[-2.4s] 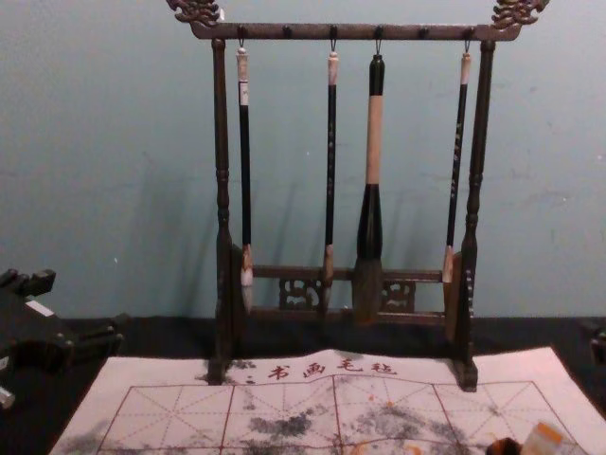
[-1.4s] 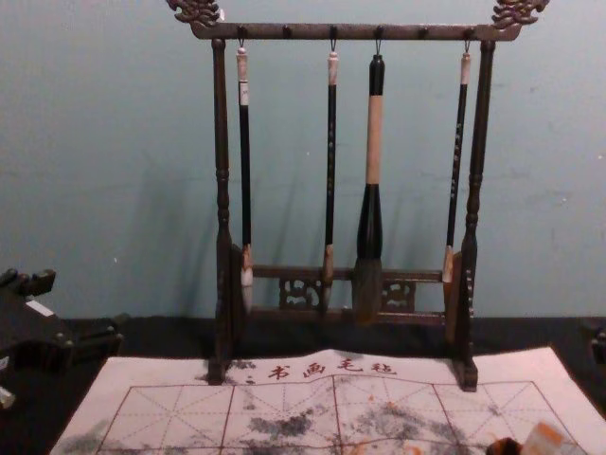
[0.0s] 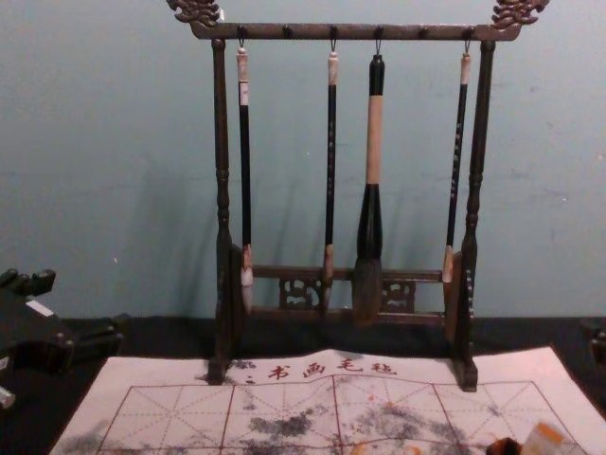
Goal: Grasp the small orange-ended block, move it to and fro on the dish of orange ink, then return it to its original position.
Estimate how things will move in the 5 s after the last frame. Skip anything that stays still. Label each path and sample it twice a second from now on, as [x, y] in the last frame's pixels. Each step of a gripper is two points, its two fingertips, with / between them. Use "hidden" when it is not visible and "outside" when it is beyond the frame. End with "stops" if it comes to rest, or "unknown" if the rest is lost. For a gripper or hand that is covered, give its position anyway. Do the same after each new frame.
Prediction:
robot's right gripper: [590, 327]/outside [590, 327]/outside [592, 317]/outside [594, 314]/outside [582, 367]/outside [574, 448]/outside outside/[598, 410] outside/[581, 413] outside/[571, 407] stops

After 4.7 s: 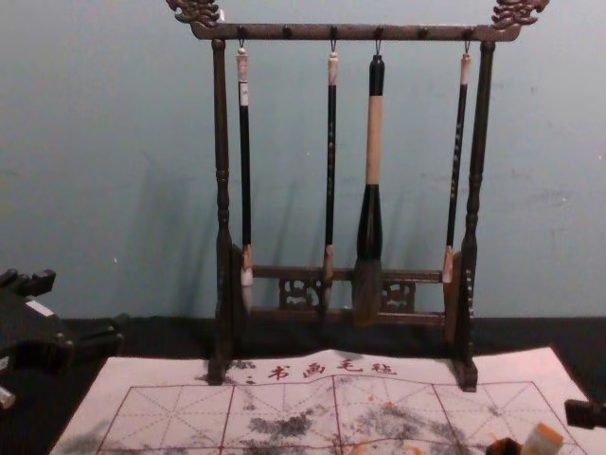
small orange-ended block: [538, 448] [538, 448] [539, 448] [541, 448] [542, 444] [537, 425] [532, 407] [489, 419] [436, 439] hidden hidden
robot's right gripper: outside/[571, 409] outside/[566, 413] [540, 446]/[557, 425] [550, 440]/[556, 433] [550, 440]/[556, 433] [547, 434]/[552, 427] [553, 390]/[558, 383] [499, 364]/[504, 357] [444, 412]/[449, 404] outside/[406, 446] outside

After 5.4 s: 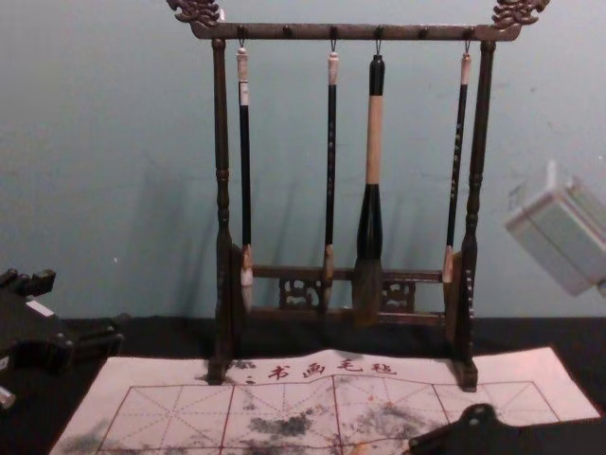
robot's right gripper: outside outside outside/[371, 453] [399, 451]/[403, 441] outside outside outside outside/[396, 451] outside/[404, 453] outside outside

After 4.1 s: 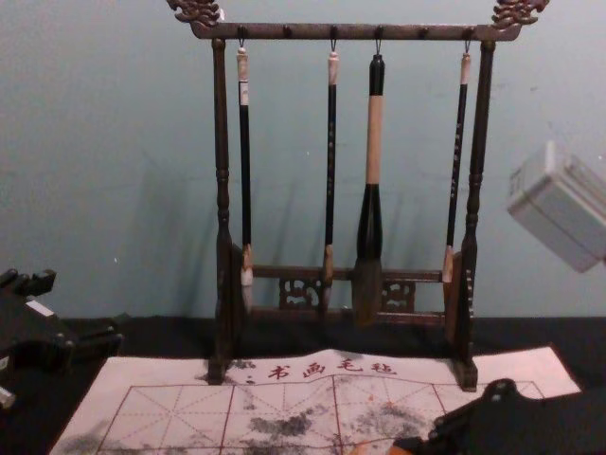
small orange-ended block: [398, 453] hidden hidden hidden hidden [392, 453] hidden [368, 453] [386, 451] [404, 448] [479, 402]
robot's right gripper: outside outside outside outside/[374, 447] [394, 447]/[397, 437] outside/[389, 453] outside outside [385, 453]/[389, 442] [405, 445]/[408, 434] [492, 367]/[496, 358]

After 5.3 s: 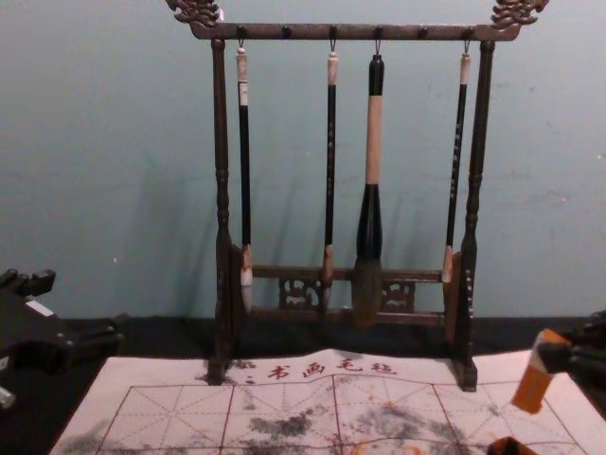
small orange-ended block: [541, 372] [549, 388] [545, 418] [538, 433] [529, 440] [526, 447] [526, 447] [527, 447] [532, 446] stops
robot's right gripper: [547, 351]/[551, 343] [557, 365]/[561, 357] [557, 393]/[561, 385] [546, 413]/[550, 404] [532, 423]/[536, 415] [528, 438]/[532, 430] [528, 438]/[532, 429] [523, 442]/[532, 425] outside/[536, 410] outside/[543, 400] [539, 305]/outside

